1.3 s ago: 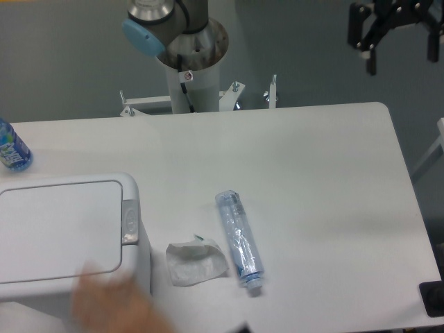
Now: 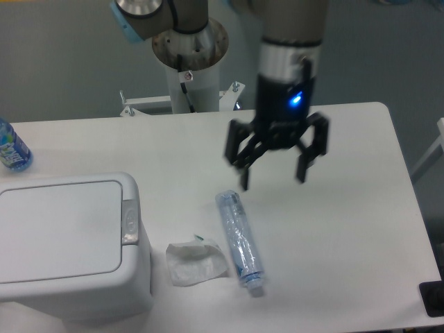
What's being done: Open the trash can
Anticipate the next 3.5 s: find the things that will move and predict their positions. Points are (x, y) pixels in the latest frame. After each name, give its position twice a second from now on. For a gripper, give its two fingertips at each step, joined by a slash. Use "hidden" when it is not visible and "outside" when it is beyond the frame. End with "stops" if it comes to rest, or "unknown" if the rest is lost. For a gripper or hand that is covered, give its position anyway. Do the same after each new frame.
white trash can lid: (59, 231) (59, 231) (59, 231) (59, 231) (59, 231) (58, 229) (41, 226) (7, 223)
gripper: (303, 177)/(250, 184) (233, 218)/(180, 224) (196, 225)/(142, 227) (189, 227)/(135, 229) (189, 229)/(136, 231) (190, 230)/(136, 232) (191, 232)/(138, 234) (214, 228)/(158, 231)

